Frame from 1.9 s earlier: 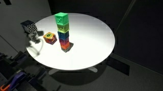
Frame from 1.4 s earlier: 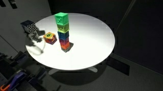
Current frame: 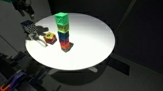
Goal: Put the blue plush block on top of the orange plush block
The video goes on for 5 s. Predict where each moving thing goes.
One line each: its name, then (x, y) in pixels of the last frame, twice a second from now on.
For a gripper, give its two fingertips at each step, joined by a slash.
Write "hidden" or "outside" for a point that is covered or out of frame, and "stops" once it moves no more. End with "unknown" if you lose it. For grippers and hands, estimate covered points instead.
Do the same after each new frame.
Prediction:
gripper: (33, 19)/(24, 16) (33, 20)/(25, 17) (33, 20)/(25, 17) (33, 22)/(25, 19) (31, 22)/(22, 19) (29, 21)/(20, 19) (29, 22)/(21, 20) (31, 23)/(22, 22) (31, 25)/(23, 23) (31, 25)/(26, 24) (29, 25)/(26, 24)

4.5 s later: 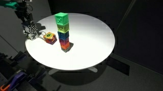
blue plush block with black-and-white sides: (30, 27) (29, 28) (28, 23) (31, 23) (35, 24) (40, 24) (44, 25) (46, 27) (47, 29) (48, 31) (48, 32)
gripper: (31, 25)/(25, 24) (29, 25)/(26, 24) (27, 21)/(25, 21) (29, 19)/(27, 19) (34, 21)/(32, 21) (40, 22)/(39, 22) (44, 23)/(42, 23) (46, 25)/(44, 25) (47, 27)/(45, 27) (47, 29)/(46, 29) (47, 29)/(46, 29)

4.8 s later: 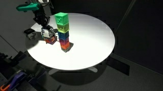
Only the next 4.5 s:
gripper: (47, 29)/(46, 29) (47, 30)/(46, 30) (48, 30)/(45, 30) (49, 28)/(41, 28) (46, 26)/(37, 26) (43, 24)/(33, 25) (36, 22)/(26, 20) (31, 18)/(23, 15) (26, 12)/(20, 10) (22, 7)/(16, 5)

